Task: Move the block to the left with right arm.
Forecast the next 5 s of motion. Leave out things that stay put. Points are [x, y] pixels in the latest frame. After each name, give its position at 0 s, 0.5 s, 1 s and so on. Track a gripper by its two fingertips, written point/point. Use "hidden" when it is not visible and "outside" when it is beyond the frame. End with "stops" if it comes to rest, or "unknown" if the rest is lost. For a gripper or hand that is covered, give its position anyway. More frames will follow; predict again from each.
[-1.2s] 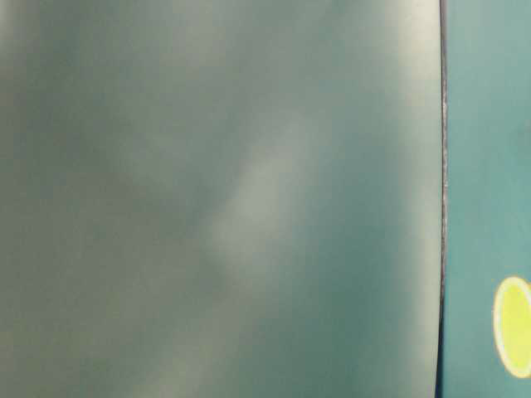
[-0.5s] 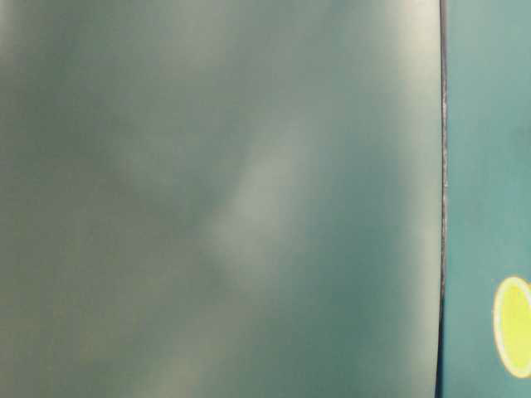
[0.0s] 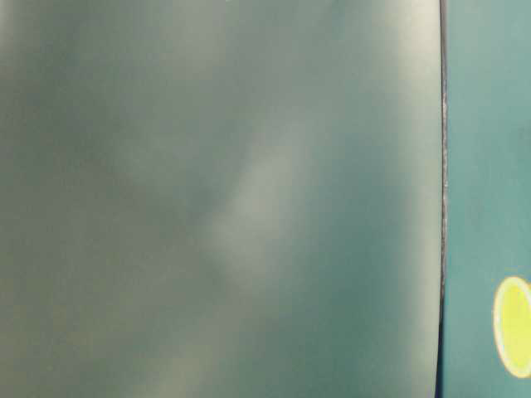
orange block: hidden hidden hidden hidden hidden hidden hidden [383, 105] [347, 213] [318, 331] [306, 380]
black robot gripper: outside [394, 74]/[383, 85] outside outside outside outside outside [385, 101]/[379, 107] [349, 211]/[344, 213] [320, 334]/[319, 327] [308, 388]/[309, 376]

